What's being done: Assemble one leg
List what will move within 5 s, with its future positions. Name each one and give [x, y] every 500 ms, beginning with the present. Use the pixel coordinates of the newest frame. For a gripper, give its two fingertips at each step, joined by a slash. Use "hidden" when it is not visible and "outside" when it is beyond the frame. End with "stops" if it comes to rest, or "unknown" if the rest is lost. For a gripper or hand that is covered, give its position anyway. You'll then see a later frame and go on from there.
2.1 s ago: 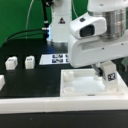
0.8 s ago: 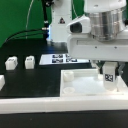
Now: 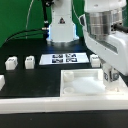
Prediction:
white table leg with markers: [111, 76] [111, 75] [111, 75] [111, 75] [110, 75] [109, 75] [108, 76] [107, 76] [108, 76] [109, 75] [110, 75]
white square tabletop: [91, 83] [91, 83] [91, 83] [91, 83] [90, 83] [90, 83] [89, 83] [88, 82] [89, 82] [89, 82] [90, 82]
gripper: [108, 72]/[114, 77] [105, 70]/[118, 78] [100, 73]/[124, 76] [98, 75]/[123, 71] [95, 76]/[118, 70] [101, 75]/[113, 72] [102, 74]/[112, 72] [102, 73]/[114, 73] [106, 72]/[115, 74] [111, 71]/[115, 76] [109, 69]/[119, 78]

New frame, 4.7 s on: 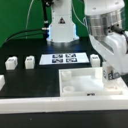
gripper: [111, 71]/[116, 76] [108, 69]/[120, 78] [103, 70]/[127, 74] [100, 74]/[125, 71] [100, 75]/[123, 70] [106, 74]/[116, 72] [106, 73]/[117, 72] [106, 72]/[117, 73] [107, 72]/[115, 75] [109, 70]/[116, 76] [104, 69]/[121, 77]

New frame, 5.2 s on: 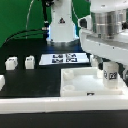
gripper: [103, 70]/[124, 76] [102, 72]/[127, 73] [102, 74]/[125, 70] [107, 74]/[119, 71] [108, 74]/[118, 72] [106, 73]/[118, 73] [108, 71]/[116, 75] [109, 71]/[115, 75] [105, 69]/[121, 78] [100, 72]/[125, 75] [101, 74]/[125, 72]

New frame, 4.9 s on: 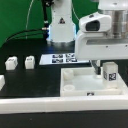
gripper: [101, 74]/[126, 72] [102, 74]/[122, 71] [107, 73]/[117, 72] [106, 73]/[118, 72] [106, 72]/[116, 74] [107, 71]/[112, 76] [109, 71]/[111, 76] [105, 69]/[116, 78] [101, 70]/[123, 76] [100, 72]/[126, 73] [100, 73]/[124, 72]

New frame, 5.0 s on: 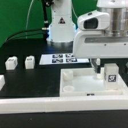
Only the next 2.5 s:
gripper: [100, 73]/[124, 72] [107, 72]/[118, 72] [107, 72]/[118, 73] [108, 71]/[117, 74] [110, 70]/[114, 75] [113, 70]/[112, 75]

